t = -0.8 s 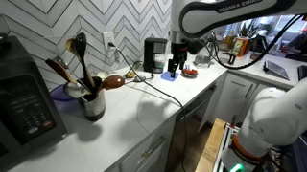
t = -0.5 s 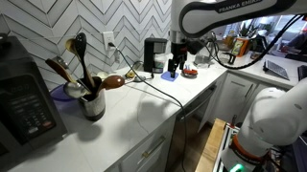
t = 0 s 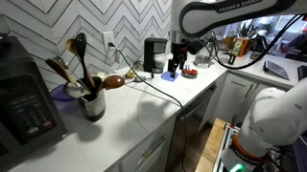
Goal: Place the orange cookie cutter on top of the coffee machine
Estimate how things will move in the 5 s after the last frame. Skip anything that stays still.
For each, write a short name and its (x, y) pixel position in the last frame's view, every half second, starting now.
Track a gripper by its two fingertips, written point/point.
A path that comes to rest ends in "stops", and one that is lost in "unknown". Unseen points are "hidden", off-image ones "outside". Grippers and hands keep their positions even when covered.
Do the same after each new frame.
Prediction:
gripper: (181, 70)/(173, 77) (183, 67)/(174, 73) (194, 63)/(183, 67) (195, 63)/(182, 65) (209, 64)/(195, 64) (210, 65)/(196, 64) (211, 68)/(199, 65) (209, 68)/(197, 64) (198, 70)/(191, 65) (194, 75)/(189, 71) (191, 74)/(190, 74)

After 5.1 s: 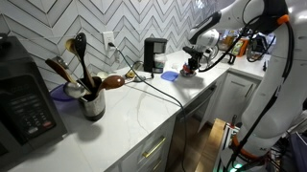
orange cookie cutter: (188, 70) (189, 59) (193, 49) (191, 31) (187, 26) (183, 26) (177, 27) (170, 28) (163, 30) (159, 32) (157, 33)
gripper: (191, 74)/(190, 73) (192, 64)/(191, 63) (198, 56)/(196, 55) (195, 33)/(194, 32) (196, 34)/(194, 33) (193, 33)/(192, 32) (174, 33)/(173, 32) (167, 36)/(166, 35) (168, 34)/(167, 34) (165, 35)/(163, 35) (163, 38)/(162, 37)

